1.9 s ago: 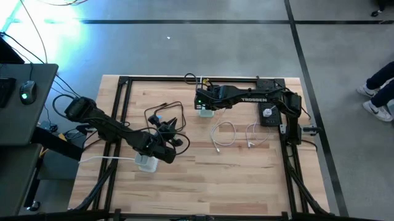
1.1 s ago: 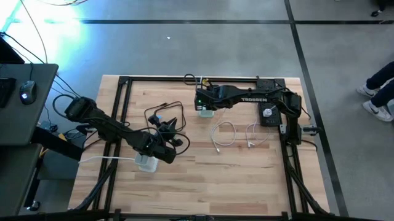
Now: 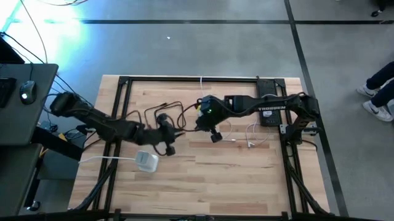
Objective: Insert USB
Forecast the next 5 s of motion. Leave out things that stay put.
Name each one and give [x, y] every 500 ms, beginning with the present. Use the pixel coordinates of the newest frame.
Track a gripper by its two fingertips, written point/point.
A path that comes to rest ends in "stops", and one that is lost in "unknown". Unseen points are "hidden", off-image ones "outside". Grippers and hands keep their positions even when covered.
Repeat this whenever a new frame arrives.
white USB cable: [219, 128] [214, 129] [212, 130] [211, 129] [208, 128] [202, 127] stops
robot's left gripper: [184, 131]/[184, 133] [191, 123]/[192, 131] [194, 126]/[194, 129] [194, 126]/[194, 126] [186, 115]/[186, 115] [182, 115]/[182, 115] [188, 116]/[188, 116] [186, 114]/[187, 114] [187, 112]/[187, 112] stops
robot's right gripper: [196, 130]/[196, 130] [192, 127]/[192, 127] [193, 126]/[193, 126] [193, 126]/[193, 126] [194, 121]/[194, 114] [186, 121]/[187, 117] [187, 121]/[188, 120] [197, 127]/[198, 123] [198, 118]/[199, 112] [194, 111]/[196, 109] [188, 113]/[189, 113]

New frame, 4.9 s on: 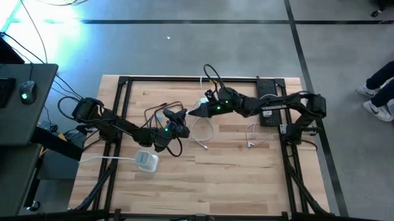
white USB cable: [201, 126] [201, 126] [201, 126] [201, 126] [201, 126] [201, 126] [201, 126] [201, 127] [201, 127] [205, 127] [211, 126]
robot's right gripper: [189, 114]/[190, 114] [187, 112]/[189, 112] [186, 114]/[187, 114] [187, 114]/[187, 114] [186, 113]/[187, 113] [186, 114]/[187, 114] [187, 114]/[187, 114] [187, 117]/[188, 117] [187, 117]/[187, 117] [189, 118]/[189, 118] [204, 113]/[204, 113]

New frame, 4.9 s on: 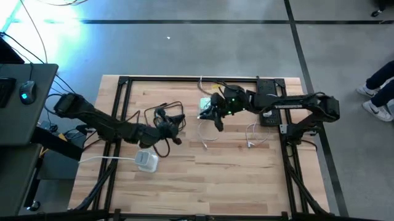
white USB cable: [209, 128] [221, 119] [222, 116] [220, 115] stops
robot's left gripper: [185, 115]/[185, 115] [173, 119]/[173, 119] [167, 117]/[167, 117] [165, 117]/[165, 117] [166, 118]/[166, 118] [166, 118]/[166, 118] [166, 118]/[166, 118] [167, 119]/[167, 119] [167, 119]/[167, 119] [167, 122]/[167, 122] [166, 124]/[166, 125]
robot's right gripper: [200, 116]/[200, 115] [210, 106]/[210, 105] [206, 106]/[206, 105] [209, 106]/[209, 105] [208, 107]/[208, 106] [209, 106]/[209, 105] [208, 107]/[208, 106] [204, 108]/[204, 103] [204, 108]/[203, 100] [207, 96]/[207, 87] [215, 116]/[216, 108]

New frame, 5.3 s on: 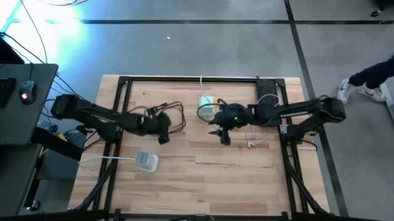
black USB cable: [166, 117] [166, 117] [166, 117] [183, 120] [193, 137] [195, 142] [195, 142] [195, 142] [199, 143] [207, 156] [208, 162]
robot's left gripper: [167, 121]/[169, 125] [162, 124]/[161, 126] [161, 127]/[160, 128] [182, 117]/[182, 117] [190, 120]/[190, 120] [191, 148]/[191, 148] [181, 150]/[181, 150] [175, 154]/[175, 154] [176, 150]/[176, 150] [175, 146]/[175, 146] [177, 158]/[177, 158]
robot's right gripper: [209, 132]/[209, 125] [210, 144]/[208, 136] [211, 148]/[209, 140] [208, 149]/[208, 141] [198, 138]/[200, 129] [203, 157]/[202, 148] [203, 156]/[197, 152] [195, 155]/[190, 154] [193, 153]/[193, 153] [194, 158]/[194, 158] [196, 160]/[196, 160]

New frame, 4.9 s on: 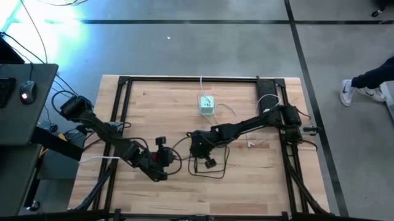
black USB cable: [208, 161] [208, 162] [208, 167] [208, 173] [206, 173] [205, 173] [205, 174] [204, 178] [201, 179] [198, 179] [195, 180]
robot's left gripper: [176, 157]/[176, 157] [177, 159]/[177, 159] [178, 158]/[178, 158] [179, 158]/[179, 158] [182, 158]/[182, 164] [187, 155]/[186, 160] [187, 157]/[187, 158] [183, 163]/[183, 163] [174, 164]/[174, 164] stops
robot's right gripper: [194, 158]/[194, 158] [198, 164]/[195, 162] [196, 167]/[194, 165] [192, 160]/[192, 160] [190, 158]/[190, 158] [190, 158]/[190, 158] [190, 158]/[190, 158] [182, 165]/[180, 159] [175, 167]/[174, 162] stops

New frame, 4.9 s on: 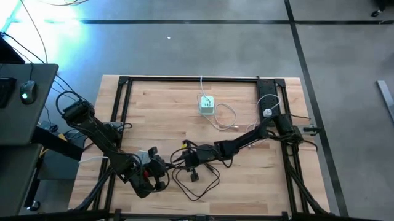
black USB cable: [196, 179] [194, 181] [193, 181] [193, 181] [188, 178] [185, 176] [185, 177] [185, 177] [184, 178] stops
robot's left gripper: [173, 166]/[173, 166] [172, 166]/[172, 167] [156, 152]/[156, 153] [129, 161]/[129, 161] [137, 168]/[137, 168] [132, 164]/[132, 164] [123, 159]/[123, 159] [135, 160]/[135, 160] [140, 160]/[140, 160] stops
robot's right gripper: [173, 167]/[172, 163] [173, 165]/[173, 165] [174, 162]/[174, 162] [174, 164]/[174, 164] [167, 165]/[167, 165] [166, 162]/[166, 162] stops

